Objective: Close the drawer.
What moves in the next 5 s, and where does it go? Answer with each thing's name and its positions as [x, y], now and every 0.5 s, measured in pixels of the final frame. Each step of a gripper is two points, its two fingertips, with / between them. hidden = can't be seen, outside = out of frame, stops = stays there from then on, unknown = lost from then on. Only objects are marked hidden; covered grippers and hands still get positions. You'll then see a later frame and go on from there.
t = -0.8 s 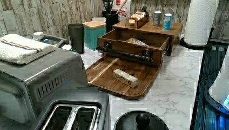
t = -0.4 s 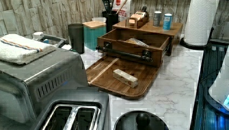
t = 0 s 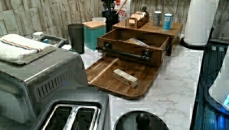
wooden drawer with black handle: [134, 46] [134, 46] [134, 46] [134, 46] [134, 46] [134, 46] [134, 46] [134, 46] [134, 46] [134, 46] [138, 43]
black robot gripper: [109, 16]/[110, 15] [109, 28]/[110, 27] [109, 40]/[110, 39] [108, 51]/[110, 50] [109, 54]/[110, 53] [109, 58]/[111, 57] [109, 61]/[111, 60] [115, 65]/[117, 64] [116, 66]/[118, 65] [117, 63]/[118, 62] [123, 58]/[124, 57]

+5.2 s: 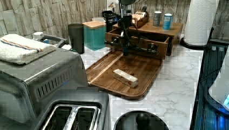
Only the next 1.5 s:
wooden drawer with black handle: [140, 42] [144, 38] stops
black robot gripper: [125, 56]/[127, 55] [131, 50]/[133, 49] [134, 49]/[135, 48] [134, 48]/[136, 47]

